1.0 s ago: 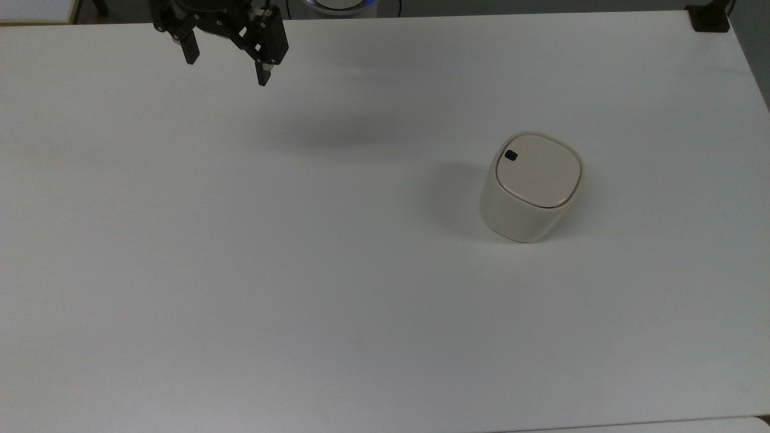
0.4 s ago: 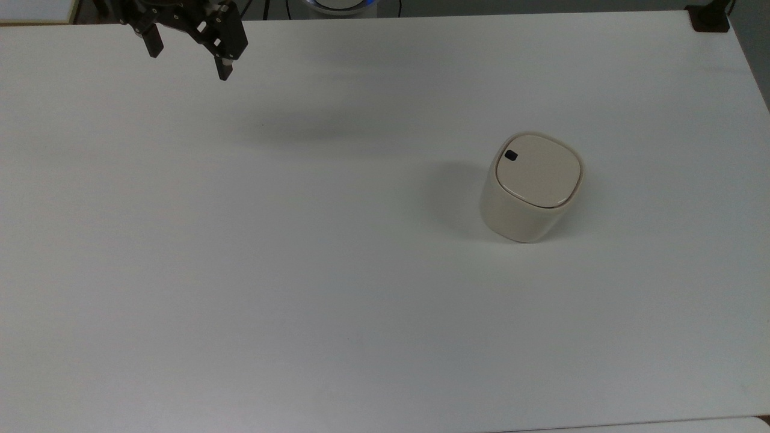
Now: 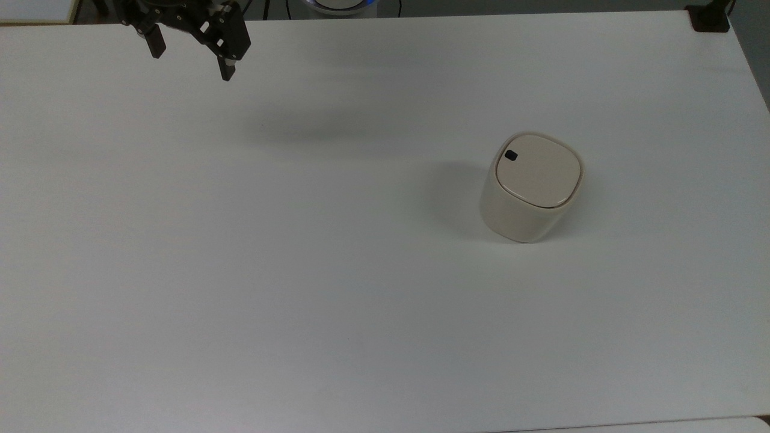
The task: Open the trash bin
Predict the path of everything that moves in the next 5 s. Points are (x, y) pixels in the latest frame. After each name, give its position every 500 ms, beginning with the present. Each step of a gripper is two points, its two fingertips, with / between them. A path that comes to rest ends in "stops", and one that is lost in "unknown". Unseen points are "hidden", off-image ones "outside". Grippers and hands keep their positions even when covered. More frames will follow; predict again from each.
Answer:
gripper: (164, 56)/(227, 75) (177, 60)/(241, 78) (197, 69)/(263, 83) (209, 72)/(277, 84) (219, 78)/(269, 87) (228, 79)/(250, 82) (256, 79)/(264, 78) (339, 83)/(346, 80) (465, 83)/(470, 79) (504, 118)/(508, 113) (528, 157)/(531, 153)

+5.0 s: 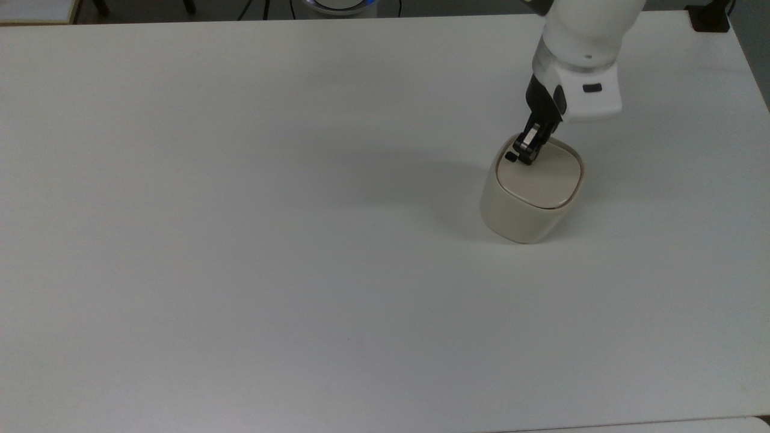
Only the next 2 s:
gripper: (529, 161)/(532, 157) (539, 164)/(542, 160) (497, 119)/(514, 106) (396, 91)/(455, 90) (317, 115)/(379, 128)

